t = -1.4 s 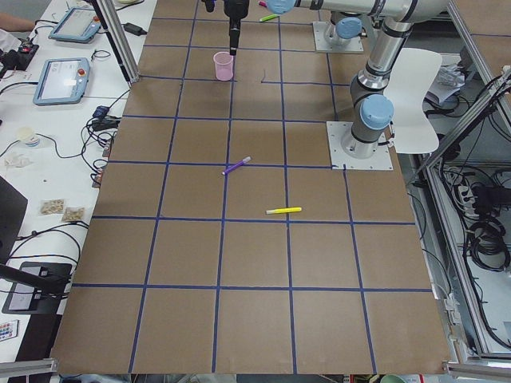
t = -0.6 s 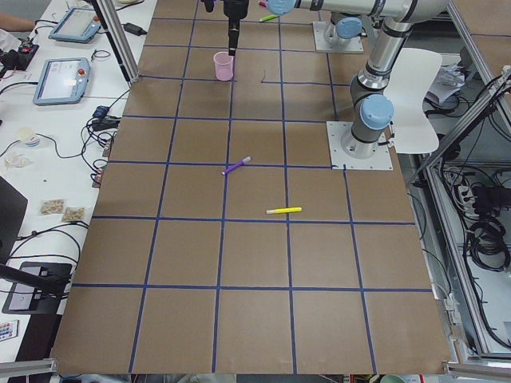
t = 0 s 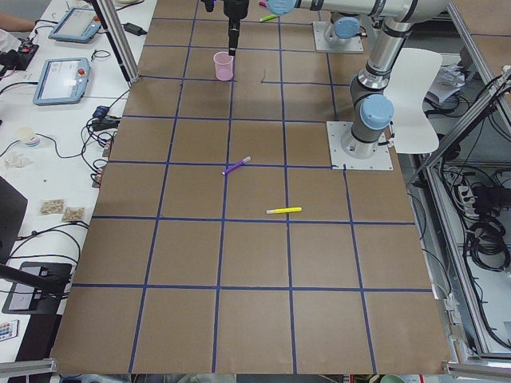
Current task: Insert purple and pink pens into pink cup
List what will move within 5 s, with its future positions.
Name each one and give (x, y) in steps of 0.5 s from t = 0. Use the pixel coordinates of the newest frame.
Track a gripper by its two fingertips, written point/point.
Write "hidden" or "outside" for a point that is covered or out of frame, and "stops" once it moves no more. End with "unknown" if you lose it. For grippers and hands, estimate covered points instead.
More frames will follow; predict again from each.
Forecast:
robot's left gripper: (232, 56)/(232, 41) (232, 56)/(232, 41) (232, 56)/(232, 41) (232, 57)/(233, 41) (233, 58)/(234, 43) (234, 70)/(233, 55) (230, 111)/(223, 93) (232, 152)/(220, 136) (237, 172)/(222, 159) (235, 172)/(220, 162) (233, 172)/(223, 165)
robot's right gripper: outside outside outside outside outside outside/(259, 0) (268, 1)/(259, 4) (268, 2)/(259, 5) (265, 4)/(263, 5) (265, 2)/(263, 3) outside

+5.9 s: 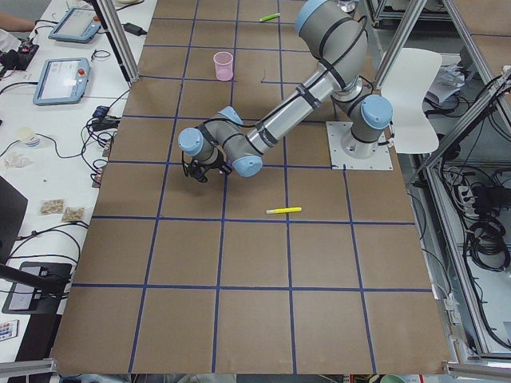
purple pen: hidden hidden hidden (222, 129) (221, 117) (220, 104) (214, 85) (209, 66) (210, 49) (214, 51) (218, 53)
pink pen: hidden hidden hidden (225, 41) (225, 52) (225, 63) stops
robot's left gripper: (228, 170)/(225, 167) (223, 161)/(220, 159) (219, 147)/(216, 145) (215, 133)/(213, 130) (214, 116)/(212, 113) (214, 109)/(212, 106) (211, 91)/(209, 88) (203, 66)/(201, 63) (205, 49)/(203, 45) (208, 46)/(207, 43) (212, 50)/(211, 47)
robot's right gripper: outside (239, 1)/(236, 1) (234, 23)/(230, 23) (228, 34)/(224, 33) (226, 40)/(223, 39) (232, 41)/(222, 39) (233, 31)/(215, 27) outside outside outside outside

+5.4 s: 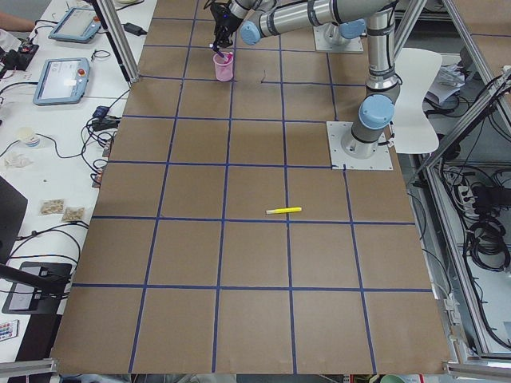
purple pen: (221, 55) (221, 58) (221, 61) (221, 65) hidden hidden hidden (222, 66) stops
robot's left gripper: (215, 52)/(214, 50) (215, 56)/(214, 53) (216, 60)/(213, 53) (211, 60)/(206, 45) (205, 77)/(204, 63) (225, 75)/(224, 58) (237, 53)/(237, 38) (236, 60)/(234, 43) (238, 65)/(237, 48) stops

